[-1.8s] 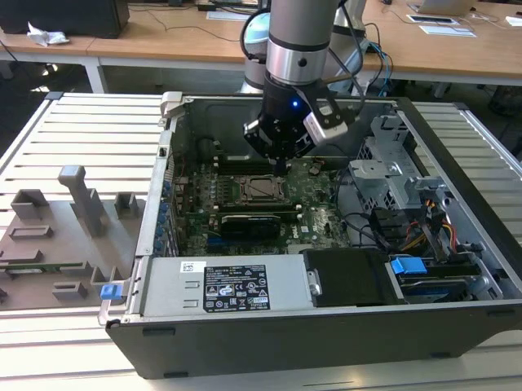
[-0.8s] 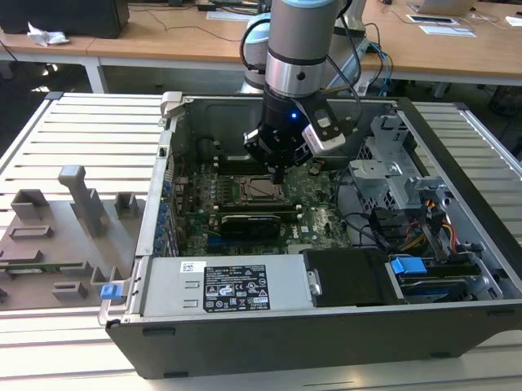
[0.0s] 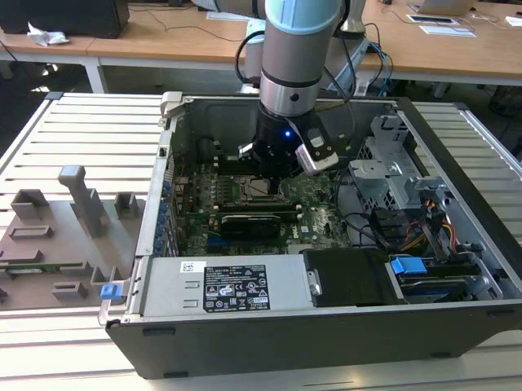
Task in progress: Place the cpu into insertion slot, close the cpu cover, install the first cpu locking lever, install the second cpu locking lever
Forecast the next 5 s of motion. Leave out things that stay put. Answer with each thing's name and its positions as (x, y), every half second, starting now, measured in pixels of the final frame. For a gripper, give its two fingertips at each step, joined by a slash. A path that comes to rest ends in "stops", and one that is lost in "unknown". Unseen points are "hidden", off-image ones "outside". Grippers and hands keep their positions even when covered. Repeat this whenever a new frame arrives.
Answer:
gripper: (273, 192)/(272, 192) (263, 196)/(263, 196) (255, 201)/(254, 201) (247, 202)/(247, 202) (243, 204)/(243, 204) (241, 203)/(241, 203) (240, 200)/(239, 200) (240, 191)/(240, 191) (240, 180)/(240, 180) (246, 180)/(246, 180) (265, 178)/(264, 178)

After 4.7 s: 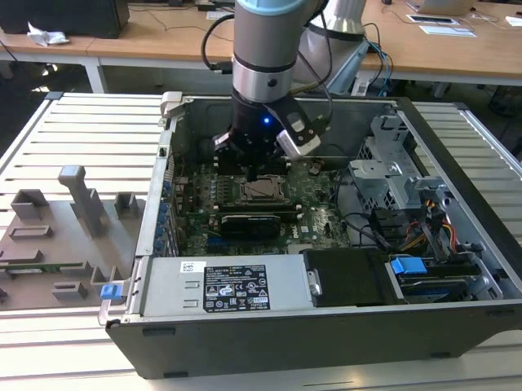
gripper: (253, 179)/(252, 179) (266, 179)/(265, 179) (266, 187)/(266, 187) (267, 193)/(266, 193) (265, 196)/(265, 196) (259, 195)/(259, 195) (251, 198)/(251, 198) (242, 203)/(241, 203) stops

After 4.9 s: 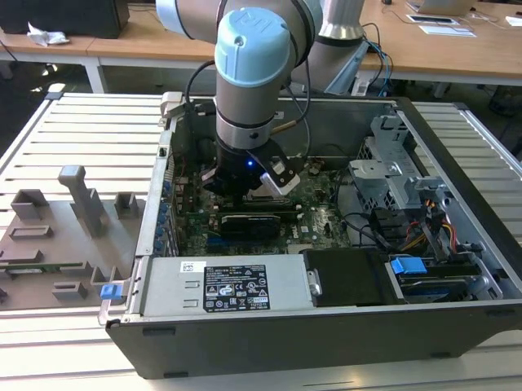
gripper: (238, 202)/(238, 202) (238, 199)/(238, 199) (245, 196)/(244, 196) (242, 195)/(242, 196) (237, 200)/(237, 200) (236, 199)/(235, 199) (240, 193)/(240, 193) (250, 197)/(250, 197) (260, 196)/(259, 196) (263, 191)/(263, 191) (264, 179)/(264, 179)

